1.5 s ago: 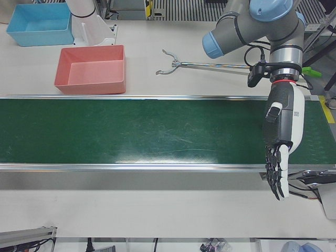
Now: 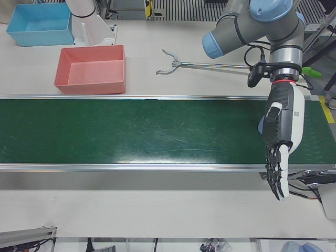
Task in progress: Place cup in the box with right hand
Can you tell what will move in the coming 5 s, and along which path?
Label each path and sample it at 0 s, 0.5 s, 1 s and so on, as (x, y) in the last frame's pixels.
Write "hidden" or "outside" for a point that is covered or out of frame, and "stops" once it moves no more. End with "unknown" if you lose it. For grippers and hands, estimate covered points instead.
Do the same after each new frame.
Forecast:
blue plastic cup: (275, 121) (273, 121) (272, 121) (270, 121) (269, 121) (267, 121) (265, 121) (264, 121) (262, 121) (261, 121) (259, 120)

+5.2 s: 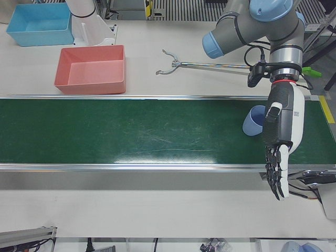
blue plastic cup: (258, 120) (257, 120) (255, 120) (254, 120) (252, 120) (250, 120) (248, 120) (247, 120) (245, 120) (243, 120) (242, 120)

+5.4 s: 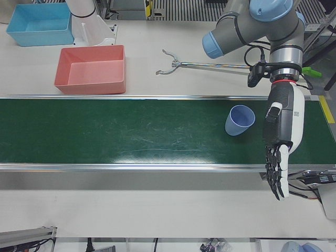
blue plastic cup: (240, 120) (238, 120) (236, 120) (234, 120) (233, 120) (231, 120) (229, 120) (227, 120) (226, 120) (224, 120) (222, 120)

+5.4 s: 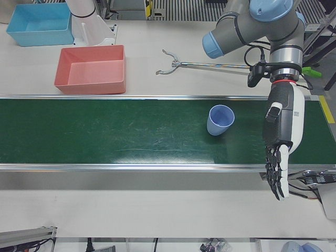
blue plastic cup: (220, 120) (219, 120) (217, 120) (215, 120) (213, 120) (212, 120) (210, 120) (208, 120) (206, 120) (205, 120) (203, 120)

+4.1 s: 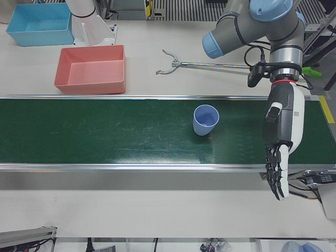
blue plastic cup: (206, 120) (204, 120) (202, 120) (201, 120) (199, 120) (197, 120) (196, 120) (194, 120) (192, 120) (190, 120) (188, 120)

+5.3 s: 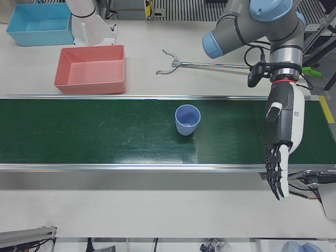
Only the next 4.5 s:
blue plastic cup: (187, 120) (186, 120) (184, 120) (182, 120) (180, 120) (178, 120) (177, 120) (175, 120) (173, 120) (171, 120)

